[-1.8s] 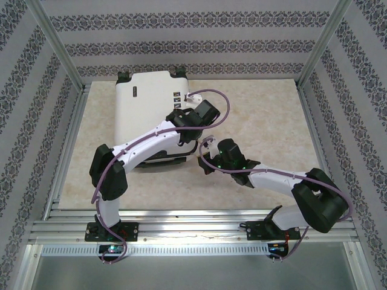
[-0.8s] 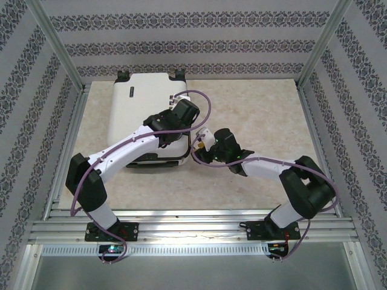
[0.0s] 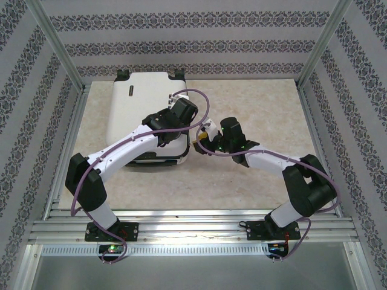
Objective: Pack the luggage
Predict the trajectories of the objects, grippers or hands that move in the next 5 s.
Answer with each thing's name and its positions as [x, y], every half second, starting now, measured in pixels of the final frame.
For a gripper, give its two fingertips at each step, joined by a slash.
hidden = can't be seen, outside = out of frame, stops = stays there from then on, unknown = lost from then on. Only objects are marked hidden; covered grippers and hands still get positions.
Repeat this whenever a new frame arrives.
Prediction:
robot's right gripper: [193, 143]/[198, 138] [198, 138]/[204, 140] [196, 136]/[198, 141] [189, 141]/[191, 145] [194, 142]/[194, 144] [193, 141]/[193, 142] [191, 142]/[191, 143] [194, 144]/[194, 144] [195, 150]/[195, 150] [192, 160]/[192, 160] [189, 163]/[189, 163]

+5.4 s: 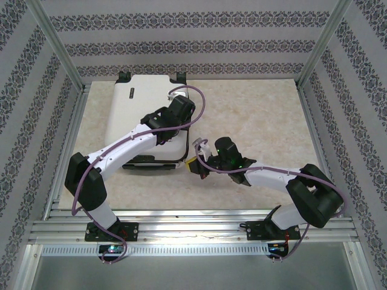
white hard-shell suitcase: [148, 120] [151, 118] [153, 115] [162, 113] [174, 110] [187, 108] [192, 107] stops
robot's left gripper: [172, 116]/[185, 118] [176, 110]/[188, 110] [156, 113]/[173, 114] [101, 131]/[117, 125] [116, 124]/[129, 118] [148, 117]/[161, 113] [153, 119]/[169, 117] [119, 115]/[145, 112] [106, 134]/[131, 132] [102, 144]/[125, 141] [109, 141]/[131, 139]
robot's right gripper: [185, 166]/[185, 166] [174, 186]/[174, 186] [193, 141]/[196, 139] [183, 117]/[193, 117] [182, 118]/[192, 120] [213, 113]/[221, 117] [222, 114]/[231, 118] [246, 107]/[262, 114] [259, 109]/[277, 118] [254, 113]/[274, 117] [251, 121]/[271, 122]

